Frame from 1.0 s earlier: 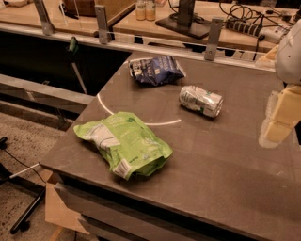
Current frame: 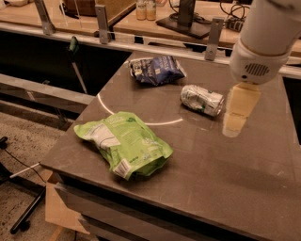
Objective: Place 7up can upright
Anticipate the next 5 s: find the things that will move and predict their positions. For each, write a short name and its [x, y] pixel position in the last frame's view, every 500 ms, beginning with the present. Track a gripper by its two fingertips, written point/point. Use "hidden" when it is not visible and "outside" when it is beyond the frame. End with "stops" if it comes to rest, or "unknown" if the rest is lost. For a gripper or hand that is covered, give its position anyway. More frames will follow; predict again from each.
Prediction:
silver 7up can: [202, 100] [203, 100] [204, 98] [202, 100] [204, 98] [204, 95] [204, 91] [215, 84] [221, 84] [221, 90] [222, 99]
robot gripper with yellow fingers: [230, 135]/[230, 119] [206, 127]/[215, 107] [193, 120]/[210, 99] [192, 112]/[208, 96] [193, 107]/[206, 95] [195, 104]/[204, 93] [195, 100]/[204, 89] [205, 93]/[212, 81] [211, 93]/[217, 80] [212, 98]/[217, 85] [213, 106]/[218, 93]

